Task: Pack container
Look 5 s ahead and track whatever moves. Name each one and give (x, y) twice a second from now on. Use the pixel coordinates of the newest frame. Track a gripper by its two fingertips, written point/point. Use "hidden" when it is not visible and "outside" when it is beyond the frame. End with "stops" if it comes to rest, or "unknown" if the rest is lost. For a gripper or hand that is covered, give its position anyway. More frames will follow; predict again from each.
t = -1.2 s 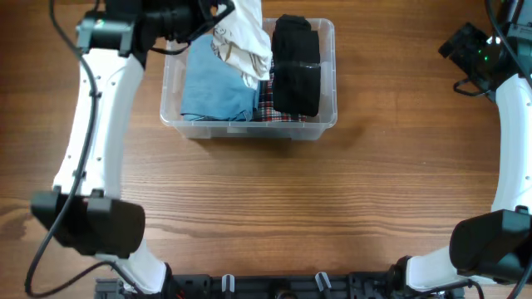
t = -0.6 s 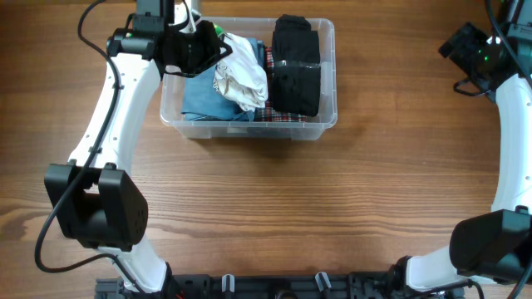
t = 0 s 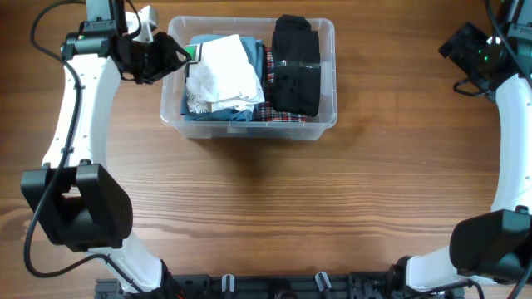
robot's left gripper: (178, 65)/(190, 58) (216, 83)/(230, 83) (198, 95)/(213, 96) (205, 49)/(226, 49) (208, 58)/(236, 58) (146, 68)/(202, 71) (48, 162)/(112, 145) (102, 148)/(148, 139) (110, 158)/(154, 149) (125, 163)/(165, 155) (125, 163)/(165, 155)

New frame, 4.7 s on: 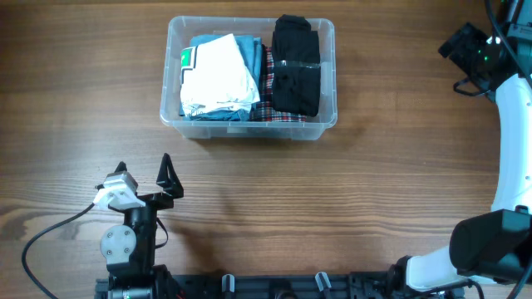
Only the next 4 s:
robot's right gripper: (452, 47)/(488, 78) (452, 47)/(488, 78) (451, 20)/(515, 31) (380, 145)/(426, 140) (375, 154)/(419, 150) stops

